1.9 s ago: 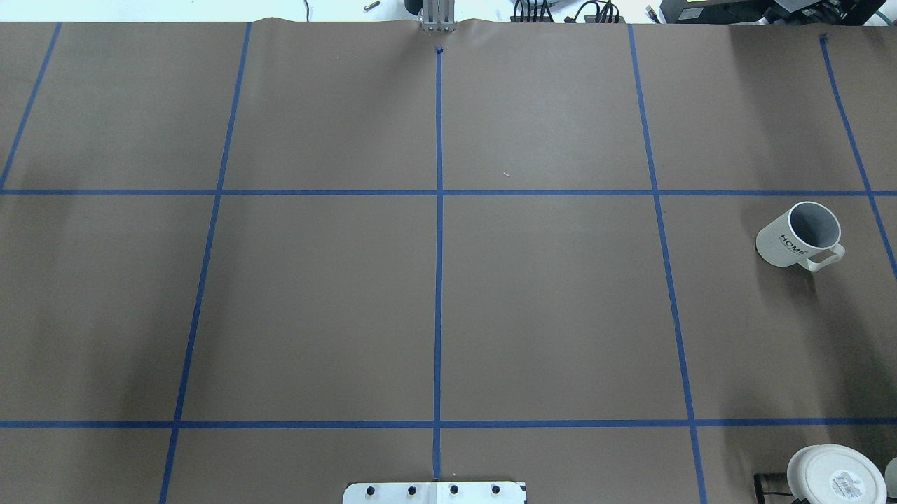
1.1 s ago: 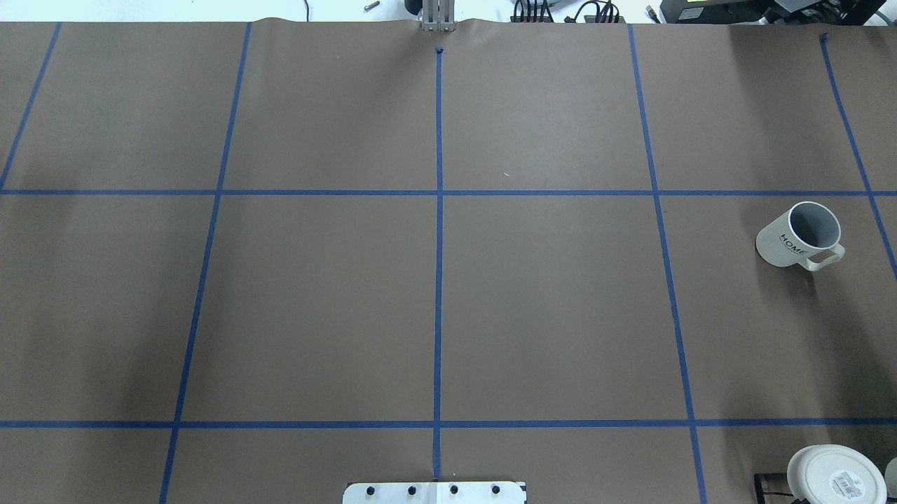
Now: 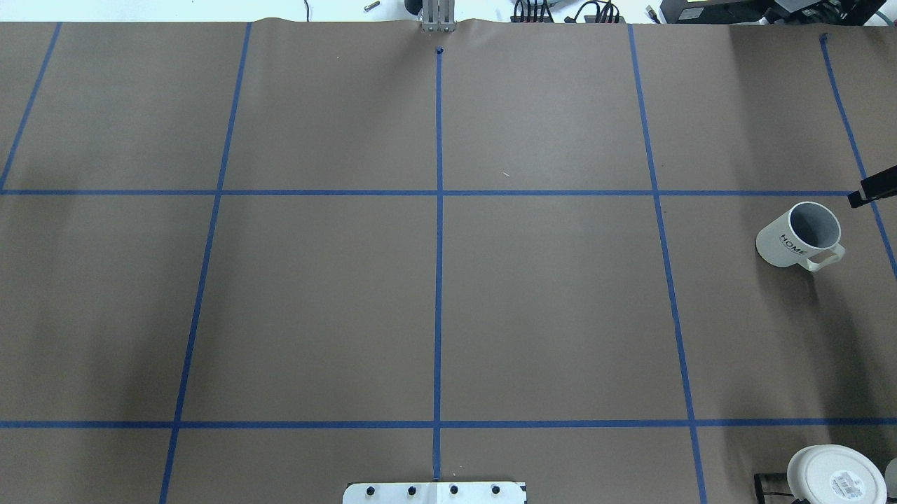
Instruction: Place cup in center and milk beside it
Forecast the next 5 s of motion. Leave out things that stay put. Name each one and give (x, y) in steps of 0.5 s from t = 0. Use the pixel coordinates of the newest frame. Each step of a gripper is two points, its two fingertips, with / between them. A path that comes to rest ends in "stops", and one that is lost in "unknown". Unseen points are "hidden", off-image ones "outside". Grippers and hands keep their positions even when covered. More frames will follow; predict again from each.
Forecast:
white mug: (800, 237) (800, 237) (797, 232) (743, 222) (594, 203) (499, 181) (431, 172) stops
robot's right gripper: (839, 204)/(888, 201) (800, 215)/(848, 211) (807, 221)/(833, 219) (790, 210)/(792, 210) (586, 190)/(589, 191) (476, 160)/(478, 161) (452, 169)/(456, 169) (452, 137)/(487, 147) (498, 134)/(551, 149) (514, 138)/(566, 154) (518, 139)/(571, 155)

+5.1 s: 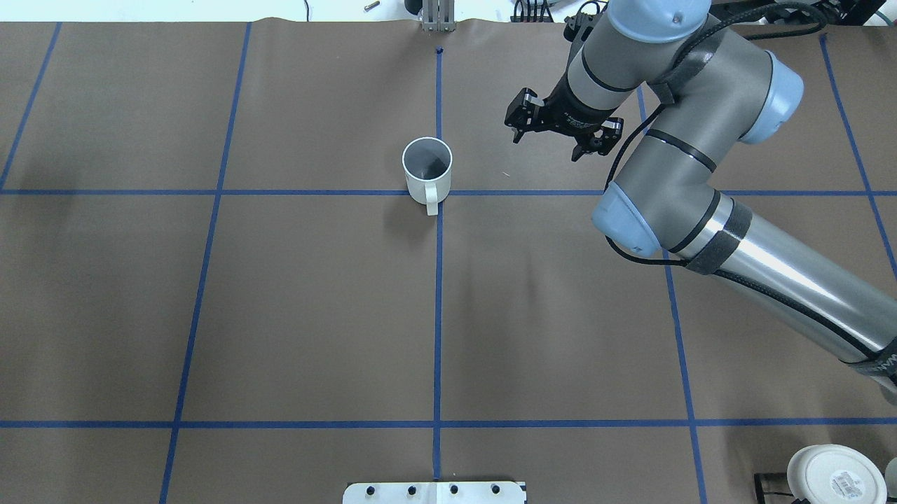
blue and white milk carton: hidden hidden (92, 152) (239, 171) (351, 174) (378, 176) stops
robot's left gripper: outside outside (59, 121)/(85, 120) (239, 136)/(267, 135) (337, 148)/(364, 145) (325, 142)/(378, 136) (197, 114)/(258, 111) outside/(36, 130) outside outside outside
robot's right gripper: (518, 139)/(571, 155) (526, 141)/(580, 158) (615, 159)/(671, 174) (773, 198)/(834, 197) (824, 212)/(884, 209) (822, 210)/(882, 207) (820, 210)/(879, 208) (821, 197)/(877, 194) (877, 179)/outside outside outside

